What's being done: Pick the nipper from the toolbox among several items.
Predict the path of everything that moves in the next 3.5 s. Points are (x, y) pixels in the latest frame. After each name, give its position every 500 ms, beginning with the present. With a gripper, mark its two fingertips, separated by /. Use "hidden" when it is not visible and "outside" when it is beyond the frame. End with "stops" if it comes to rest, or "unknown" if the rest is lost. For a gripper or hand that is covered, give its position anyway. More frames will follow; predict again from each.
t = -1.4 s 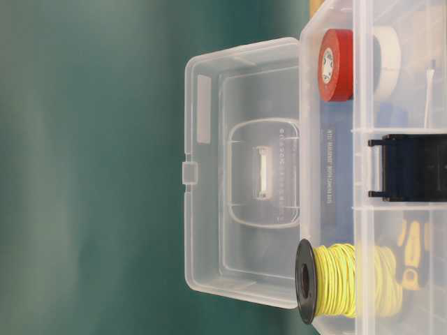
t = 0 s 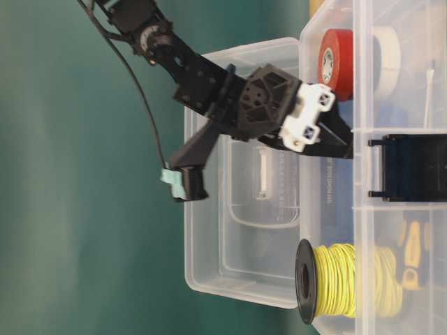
blue tape roll: (393, 135) (392, 136) (359, 144) hidden hidden hidden hidden hidden
black robot gripper: (370, 157)/(360, 152) (398, 152)/(390, 150) (372, 161)/(364, 156) outside outside outside outside (250, 52)/(231, 77)

